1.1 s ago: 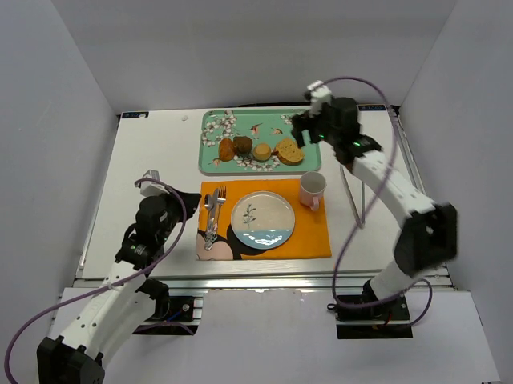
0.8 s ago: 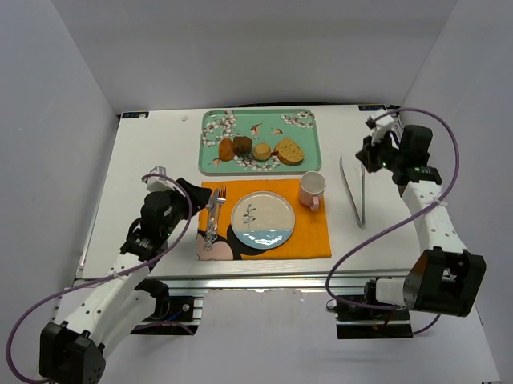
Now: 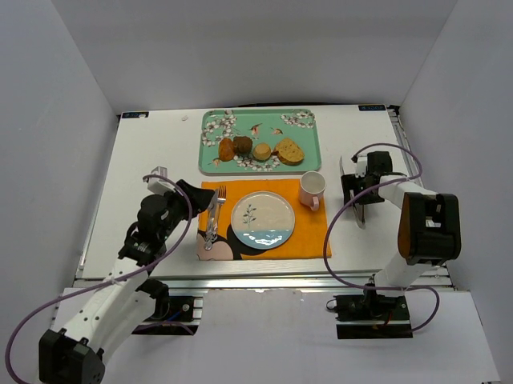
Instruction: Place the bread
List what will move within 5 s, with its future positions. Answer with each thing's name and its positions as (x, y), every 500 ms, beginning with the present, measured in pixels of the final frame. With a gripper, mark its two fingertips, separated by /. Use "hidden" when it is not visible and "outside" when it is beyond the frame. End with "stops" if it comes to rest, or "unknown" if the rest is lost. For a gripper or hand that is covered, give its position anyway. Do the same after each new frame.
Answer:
dark brown croissant: (242, 145) (242, 145) (242, 145) (242, 145) (242, 145) (242, 145) (242, 145) (242, 145) (241, 145) (242, 147) (247, 193)
metal tongs: (355, 193) (336, 175) (292, 135) (273, 137) (269, 143) (271, 148) (273, 152) (273, 154) (276, 155) (282, 157) (292, 199)
robot's right gripper: (346, 204)/(367, 202) (355, 196)/(358, 196) (343, 150)/(349, 148) (276, 140)/(281, 132) (271, 147)/(275, 138) (272, 152)/(277, 142) (273, 155)/(278, 144) (276, 161)/(281, 150) (277, 159)/(280, 152) (281, 159)/(284, 153) (296, 188)/(298, 183)

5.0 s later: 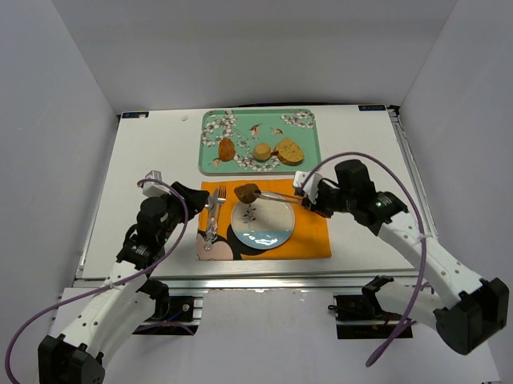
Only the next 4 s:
dark brown croissant: (247, 193) (255, 214) (259, 223) (261, 234) stops
metal tongs: (292, 199) (296, 219) (299, 223) (298, 223) (301, 209) (317, 168) (354, 166) (355, 183) (354, 184)
robot's right gripper: (303, 205)/(305, 199) (311, 224)/(312, 219) (311, 231)/(313, 219) (311, 232)/(313, 222) (304, 218)/(306, 214) (329, 164)/(332, 163) (357, 175)/(360, 175) (347, 190)/(369, 190) (359, 160)/(384, 156)

